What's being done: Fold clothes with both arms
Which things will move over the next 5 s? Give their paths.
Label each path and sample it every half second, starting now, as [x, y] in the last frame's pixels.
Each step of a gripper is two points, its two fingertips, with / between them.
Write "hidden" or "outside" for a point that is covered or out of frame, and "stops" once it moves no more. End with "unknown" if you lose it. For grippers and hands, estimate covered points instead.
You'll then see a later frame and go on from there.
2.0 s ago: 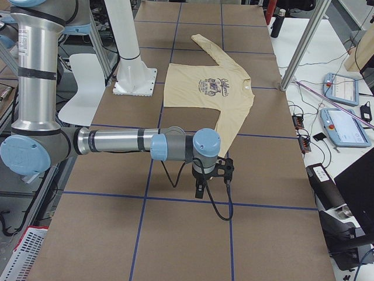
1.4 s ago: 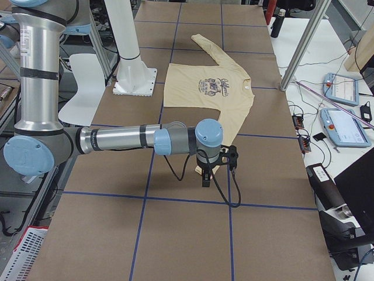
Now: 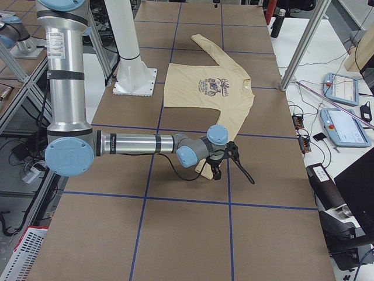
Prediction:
robot's right gripper: [210, 162]/[215, 177] [208, 163]/[213, 178] [204, 167]/[209, 182] [202, 168]/[207, 183] [202, 168]/[207, 182] [202, 170]/[206, 183] [205, 171]/[208, 179] [207, 171]/[209, 176] [210, 171]/[211, 175] [209, 171]/[212, 178] [210, 172]/[212, 180]

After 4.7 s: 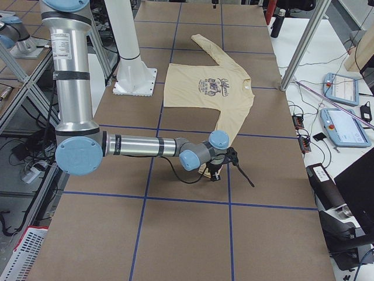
yellow long-sleeve printed shirt: [212, 94] [212, 94] [212, 94] [212, 94] [212, 93] [212, 92] [212, 90] [212, 88] [212, 86] stops
robot's right gripper: [210, 172]/[212, 179] [209, 173]/[212, 180] [208, 174]/[211, 182] [210, 177]/[210, 177] [211, 174]/[211, 174] [215, 148]/[215, 148] [224, 106]/[224, 106] [235, 76]/[235, 76] [235, 56]/[235, 56] [233, 56]/[233, 57] [229, 60]/[229, 60]

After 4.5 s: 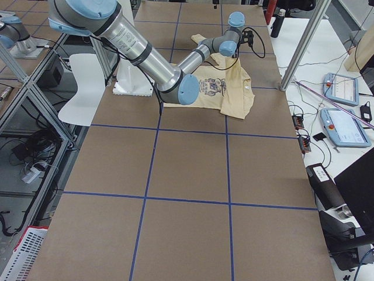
robot's left gripper: [218, 5]/[216, 9] [218, 5]/[216, 9] [218, 5]/[216, 10] [219, 6]/[216, 10] [220, 6]/[218, 10] [221, 11]/[220, 15] [209, 24]/[209, 28] [200, 32]/[202, 37] [198, 32]/[200, 37] [197, 33]/[198, 38] [197, 35]/[198, 38]
robot's right gripper: [233, 56]/[233, 56] [230, 59]/[230, 59] [227, 65]/[227, 65] [227, 65]/[227, 66] [229, 53]/[227, 62] [228, 54]/[225, 64] [223, 71]/[222, 81] [220, 79]/[220, 90] stops

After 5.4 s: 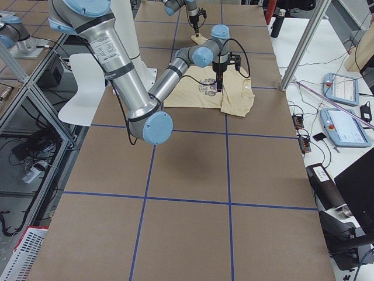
robot's left gripper: [197, 36]/[198, 37] [198, 36]/[198, 36] [204, 35]/[204, 35] [223, 38]/[223, 38] [230, 39]/[230, 39] [231, 61]/[232, 61] [231, 78]/[231, 78] [215, 91]/[215, 91] [206, 97]/[206, 97] [215, 93]/[215, 93] [222, 91]/[222, 91]
robot's right gripper: [219, 80]/[219, 91] [219, 81]/[219, 93] [214, 90]/[215, 101] [210, 101]/[212, 113] [208, 109]/[210, 120] stops

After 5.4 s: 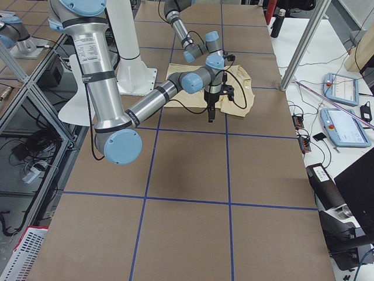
robot's left gripper: [224, 89]/[225, 90] [223, 78]/[227, 79] [215, 62]/[220, 62] [203, 54]/[206, 57] [195, 57]/[197, 59] [194, 56]/[195, 59] stops
robot's right gripper: [209, 110]/[210, 122] [209, 110]/[211, 121] [206, 99]/[206, 110] [191, 87]/[189, 98] [177, 90]/[175, 101] [173, 97]/[170, 107] [168, 97]/[166, 107] [168, 100]/[166, 108] [167, 103]/[166, 108] [167, 105]/[167, 105] [168, 102]/[168, 103]

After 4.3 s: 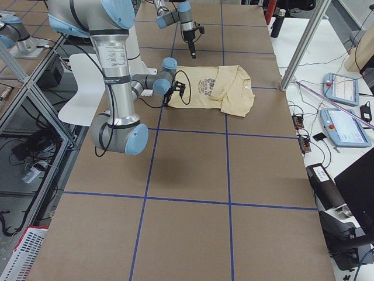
robot's left gripper: [193, 56]/[194, 59] [193, 57]/[194, 59] [185, 59]/[186, 64] [177, 59]/[178, 65] [173, 61]/[173, 67] [167, 64]/[167, 69] [168, 64]/[168, 69] [170, 63]/[171, 68] [170, 64]/[171, 69] stops
robot's right gripper: [167, 104]/[166, 107] [168, 103]/[168, 104] [169, 100]/[169, 101] [170, 99]/[170, 99] stops

